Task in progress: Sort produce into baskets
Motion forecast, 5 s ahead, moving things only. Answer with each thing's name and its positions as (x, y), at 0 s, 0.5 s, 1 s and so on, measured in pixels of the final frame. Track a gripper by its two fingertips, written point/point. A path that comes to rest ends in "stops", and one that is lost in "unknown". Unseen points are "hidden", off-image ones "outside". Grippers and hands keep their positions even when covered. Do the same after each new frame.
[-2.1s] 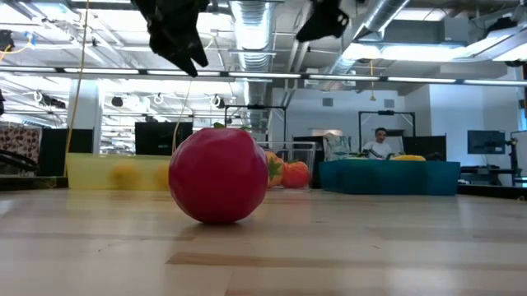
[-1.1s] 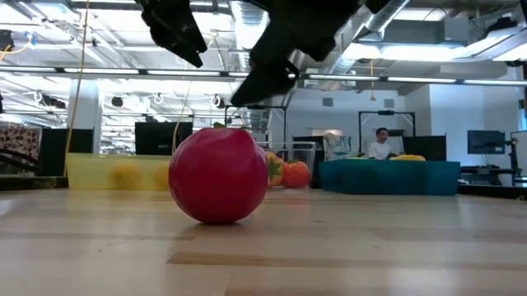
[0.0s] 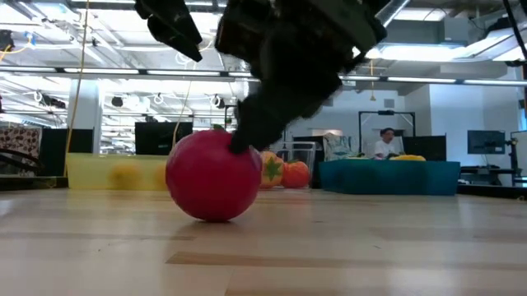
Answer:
red toy tomato: (214, 174) (214, 160) (219, 140) (242, 94) (269, 120) (277, 146) (275, 152) (273, 155) (270, 158) stops
robot's left gripper: (201, 60)/(200, 44) (201, 60)/(200, 44) (201, 55)/(199, 41) (188, 24)/(191, 11) (161, 12)/outside (170, 35)/(172, 18) (173, 42)/(177, 28) (173, 42)/(177, 28) (159, 31)/(164, 23) (136, 53)/(141, 42) (133, 78)/(134, 64)
robot's right gripper: (237, 139)/(222, 165) (232, 155)/(215, 185) (227, 110)/(215, 146) (237, 69)/(243, 83) (266, 116)/(277, 120) (273, 149)/(284, 150) (271, 147)/(282, 148) (269, 146)/(284, 149) (279, 93)/(291, 98) (330, 36)/(334, 48) (370, 54)/(370, 71)

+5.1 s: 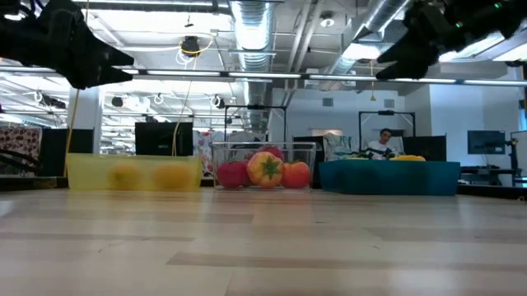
robot's left gripper: (133, 77)/(134, 63) (136, 84)/(134, 72) (138, 85)/(137, 73) (137, 87)/(139, 75) (136, 86)/(139, 77) (137, 87)/(138, 80) (140, 82)/(129, 72) (141, 74)/(131, 67) (141, 76)/(131, 68) (140, 82)/(130, 74) (140, 82)/(130, 74)
robot's right gripper: (374, 59)/(374, 76) (392, 80)/(388, 100) (395, 103)/(393, 122) (397, 109)/(396, 126) (398, 138)/(402, 150) (399, 133)/(400, 146) (415, 87)/(397, 108) (438, 56)/(406, 82) (447, 51)/(409, 79) stops

